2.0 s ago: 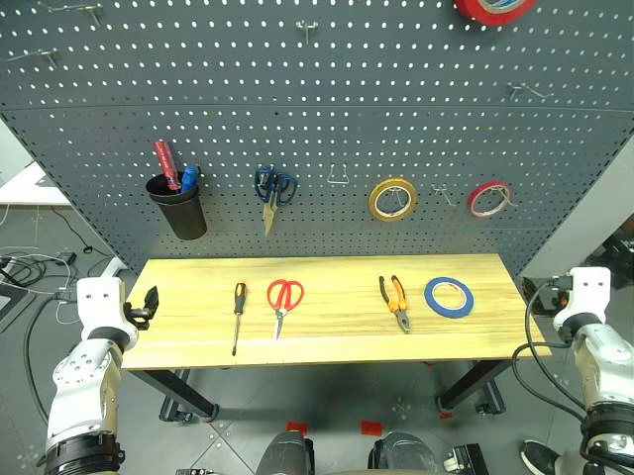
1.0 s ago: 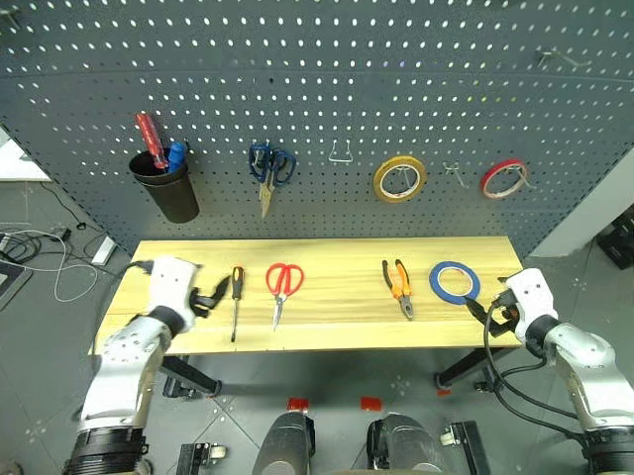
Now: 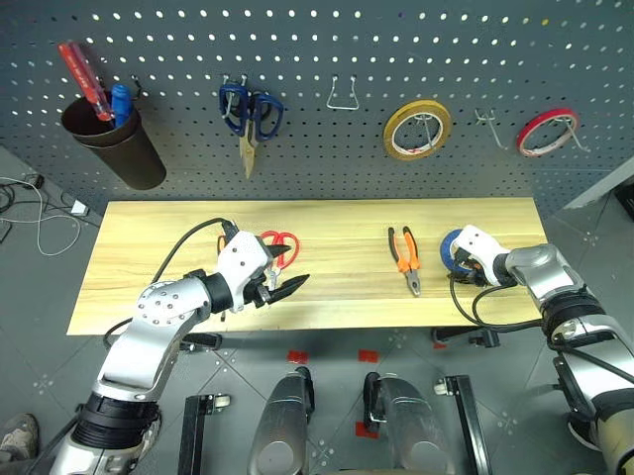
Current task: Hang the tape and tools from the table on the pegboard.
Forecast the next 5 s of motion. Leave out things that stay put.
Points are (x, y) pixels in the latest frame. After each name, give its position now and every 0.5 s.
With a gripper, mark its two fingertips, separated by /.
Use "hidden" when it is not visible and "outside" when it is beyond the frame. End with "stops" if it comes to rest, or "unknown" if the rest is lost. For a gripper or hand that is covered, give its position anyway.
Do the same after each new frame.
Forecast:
blue tape roll: (465, 252) (494, 254) (493, 207) (476, 161) (478, 137) (473, 137) (468, 136) (464, 138) (467, 138) (477, 139) (479, 140)
orange-handled pliers: (407, 259) (402, 258) (398, 256) (398, 256) (398, 250) (364, 199) (330, 147) (304, 51) (315, 19) (324, 57) (333, 68)
left gripper: (310, 274)/(292, 247) (339, 263)/(322, 232) (331, 266)/(316, 233) (309, 283)/(297, 251) (279, 300)/(270, 269) (270, 277)/(255, 249) (261, 254)/(239, 229) (260, 228)/(235, 207) (269, 213)/(242, 193) (272, 232)/(246, 215) (276, 256)/(252, 247)
right gripper: (448, 275)/(465, 260) (468, 275)/(480, 265) (450, 258)/(469, 249) (418, 262)/(450, 254) (387, 256)/(412, 252) (358, 215)/(376, 211) (329, 175)/(340, 171) (308, 97)/(318, 93) (315, 62)/(325, 58) (313, 138)/(327, 126) (304, 212)/(323, 186)

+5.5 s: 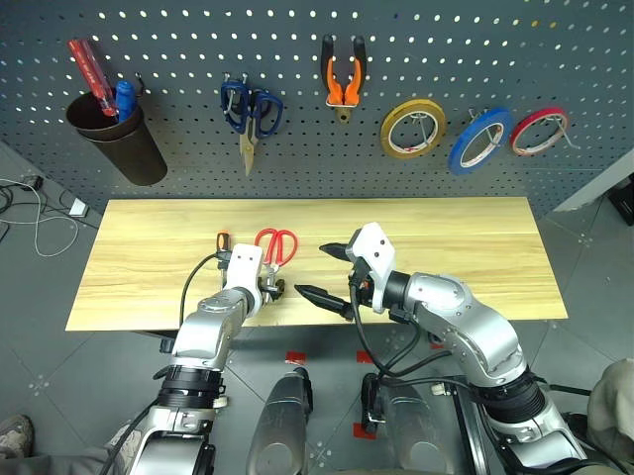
blue tape roll: (480, 141) (477, 144) (469, 143) (474, 144) (474, 144) (469, 142) (467, 142) (469, 140) (465, 140) (471, 144) (471, 150)
red-handled scissors: (274, 258) (271, 256) (275, 268) (231, 174) (251, 147) (241, 138) (241, 136) (234, 132) (234, 134) (235, 137) (248, 137)
black and orange screwdriver: (223, 269) (227, 269) (223, 273) (228, 269) (225, 271) (220, 274) (221, 271) (216, 272) (201, 257) (128, 184) (50, 51)
left gripper: (280, 281)/(259, 279) (269, 274)/(263, 273) (271, 284)/(265, 282) (224, 210)/(216, 208) (243, 179)/(235, 178) (261, 247)/(222, 240) (212, 251)/(168, 249) (219, 265)/(200, 263) (206, 254)/(195, 252) (134, 176)/(123, 174) (53, 42)/(39, 41)
right gripper: (294, 286)/(319, 247) (313, 291)/(335, 254) (343, 294)/(363, 250) (343, 269)/(369, 221) (332, 244)/(361, 193) (327, 247)/(356, 202) (307, 264)/(333, 221) (283, 299)/(297, 246) (288, 300)/(301, 247) (294, 274)/(313, 225) (288, 221)/(321, 179)

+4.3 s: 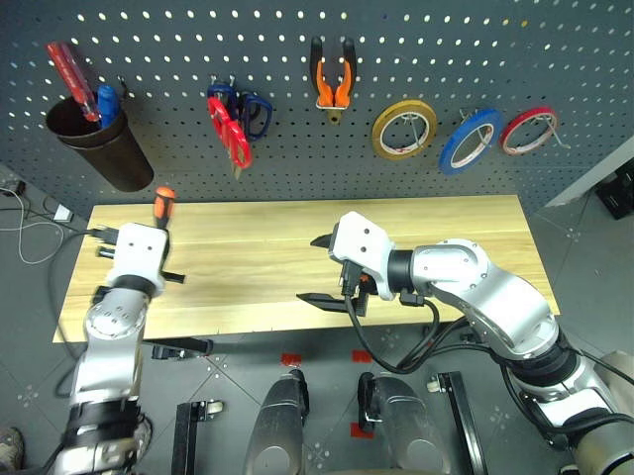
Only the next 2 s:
blue tape roll: (471, 142) (471, 148) (470, 151) (466, 152) (461, 153)
orange-handled pliers: (334, 81) (341, 87) (344, 90) (339, 94) (334, 100)
red-handled scissors: (230, 137) (243, 137) (249, 138) (246, 142) (244, 145)
black and orange screwdriver: (158, 237) (81, 104) (58, 57) (93, 111) (95, 118)
left gripper: (166, 230)/(157, 228) (85, 95)/(73, 94) (62, 41)/(31, 35) (133, 102)/(64, 94) (198, 191)/(126, 193)
right gripper: (296, 296)/(310, 243) (291, 242)/(318, 197) (282, 201)/(319, 161) (285, 197)/(326, 157) (318, 215)/(356, 180)

